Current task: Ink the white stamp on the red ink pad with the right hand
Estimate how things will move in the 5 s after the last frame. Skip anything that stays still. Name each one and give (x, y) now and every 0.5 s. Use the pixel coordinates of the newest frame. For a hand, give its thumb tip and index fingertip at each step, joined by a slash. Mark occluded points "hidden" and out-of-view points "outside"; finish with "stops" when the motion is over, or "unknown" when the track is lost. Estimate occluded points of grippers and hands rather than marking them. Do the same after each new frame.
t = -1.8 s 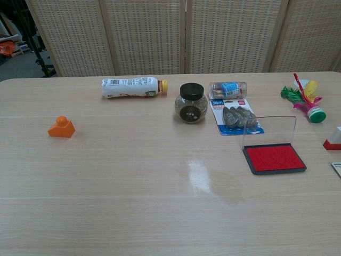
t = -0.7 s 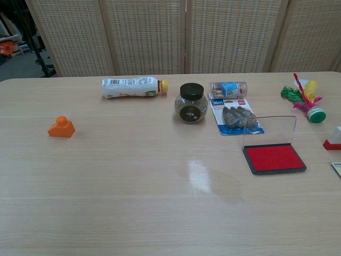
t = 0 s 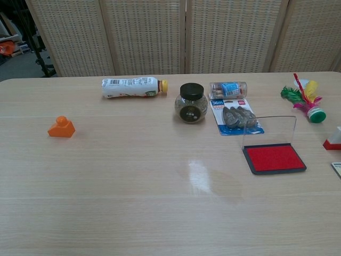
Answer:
white stamp with red base: (336, 139) (336, 139) (336, 139) (336, 139) (336, 139) (333, 132) (317, 125) (287, 130) (276, 146) (280, 151) (281, 152)
grey and black robot hand: outside outside outside (340, 128)/(338, 122) (340, 131)/(339, 127) (340, 124)/(337, 120) (326, 119)/(321, 113) (294, 125)/(288, 118) (282, 141)/(276, 135) (287, 146)/(281, 140) (287, 148)/(282, 141)

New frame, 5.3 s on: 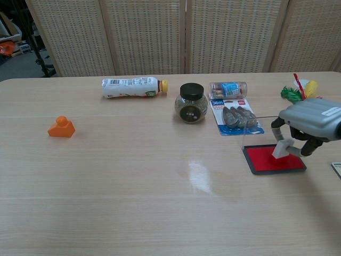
white stamp with red base: (282, 152) (282, 151) (290, 139) (318, 124) (328, 135) (325, 142) (325, 144) (326, 146) stops
grey and black robot hand: (288, 149)/(282, 141) (288, 148)/(282, 140) (296, 136)/(290, 129) (325, 120)/(319, 112) (336, 131)/(330, 123) (332, 139)/(326, 131) (332, 140)/(325, 132) (332, 140)/(325, 133) (333, 141)/(323, 134) (338, 131)/(325, 120) outside

